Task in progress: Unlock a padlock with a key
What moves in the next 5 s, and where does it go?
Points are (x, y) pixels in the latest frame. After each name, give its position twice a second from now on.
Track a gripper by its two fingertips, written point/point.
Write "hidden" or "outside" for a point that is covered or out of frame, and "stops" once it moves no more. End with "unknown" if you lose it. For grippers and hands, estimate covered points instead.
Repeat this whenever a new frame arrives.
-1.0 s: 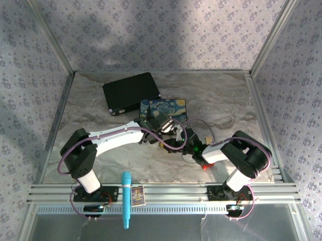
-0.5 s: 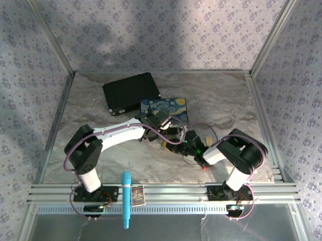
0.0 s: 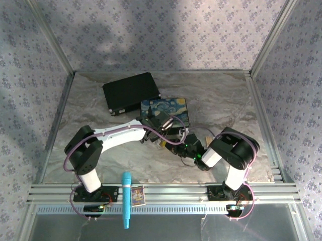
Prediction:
Starry Night painted box: (165, 116) (164, 114) (163, 113) (163, 112) (163, 111) (160, 112) (157, 114) (157, 115) (156, 116) stops
brass padlock: (163, 141) (167, 139) (171, 137) (174, 135) (175, 135) (173, 140) (175, 143) (182, 148) (187, 151) stops
small silver key: (161, 148) hidden hidden hidden hidden hidden (175, 150) (181, 155) (188, 159) stops
left gripper: (169, 131)/(163, 135) (170, 131)/(165, 135) (171, 131)/(166, 135) (172, 131)/(167, 135) (173, 132)/(167, 135) (173, 132)/(167, 136) (171, 132)/(165, 137) (166, 131)/(161, 136) (153, 128)/(153, 134) (120, 121)/(135, 125) (86, 123)/(114, 119)
right gripper: (163, 145)/(165, 141) (165, 142)/(168, 138) (168, 139)/(171, 135) (173, 136)/(176, 133) (173, 137)/(176, 133) (174, 140)/(176, 136) (177, 145)/(179, 142) (183, 150)/(185, 147) (189, 149)/(190, 145) (198, 135)/(199, 130) (212, 125)/(223, 123)

